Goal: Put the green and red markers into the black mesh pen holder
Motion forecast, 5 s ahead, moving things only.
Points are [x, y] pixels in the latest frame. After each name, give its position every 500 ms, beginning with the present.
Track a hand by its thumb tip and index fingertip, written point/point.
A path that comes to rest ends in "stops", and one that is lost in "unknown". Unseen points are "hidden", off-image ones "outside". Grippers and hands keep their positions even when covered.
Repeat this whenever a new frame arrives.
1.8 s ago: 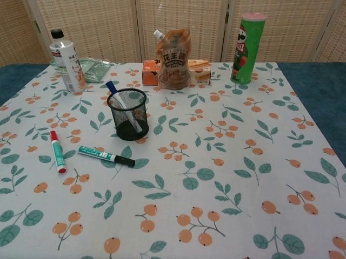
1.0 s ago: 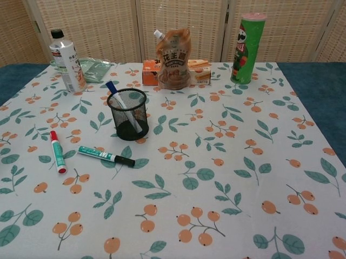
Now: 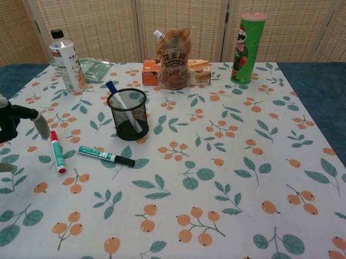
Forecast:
green marker with black cap: [106, 156] [106, 156] [106, 156] [106, 156] [106, 159] [105, 157] [105, 101] [131, 61] [154, 46] [152, 61] [142, 87]
silver and black robot hand: [16, 168]/[47, 137] [69, 156]/[95, 133] [81, 156]/[110, 141] [89, 159]/[110, 149] [95, 161]/[110, 155] [95, 159]/[108, 153] [106, 108]/[106, 94] [134, 67]/[132, 57] [158, 51]/[154, 44] [156, 65]/[153, 58] [152, 76]/[153, 60]

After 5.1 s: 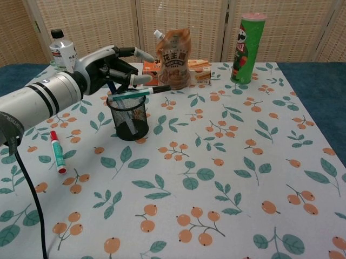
white marker with blue cap: [122, 107] [126, 104] stops
silver and black robot hand: [151, 78]/[154, 60] [95, 36]/[94, 17] outside [20, 120]/[32, 95] [32, 148]/[53, 124] [47, 160]/[74, 141] [45, 161]/[70, 149] [51, 164]/[73, 154] [53, 163]/[71, 157] [54, 166]/[65, 161] [54, 169]/[63, 165]

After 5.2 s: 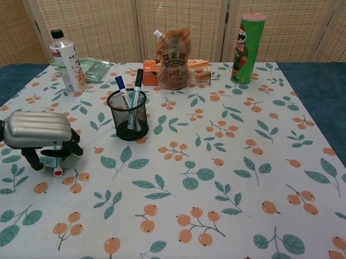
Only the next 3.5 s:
green marker with black cap: [136, 98] [136, 98] [136, 98] [136, 98] [136, 98] [136, 98] [129, 105] [129, 105]
green marker with red cap: [57, 155] [58, 135] [64, 59] [97, 33] [134, 61] [137, 69] [136, 106] [136, 106]
white marker with blue cap: [128, 103] [128, 103] [128, 103] [128, 103] [128, 103] [128, 103] [123, 100] [120, 106]
silver and black robot hand: [54, 169]/[62, 166] [56, 151]/[62, 140] [72, 56]/[68, 41] [106, 9]/[99, 2] [145, 41]/[137, 32] [149, 52]/[141, 44] [149, 61]/[153, 38] [79, 65]/[91, 11]

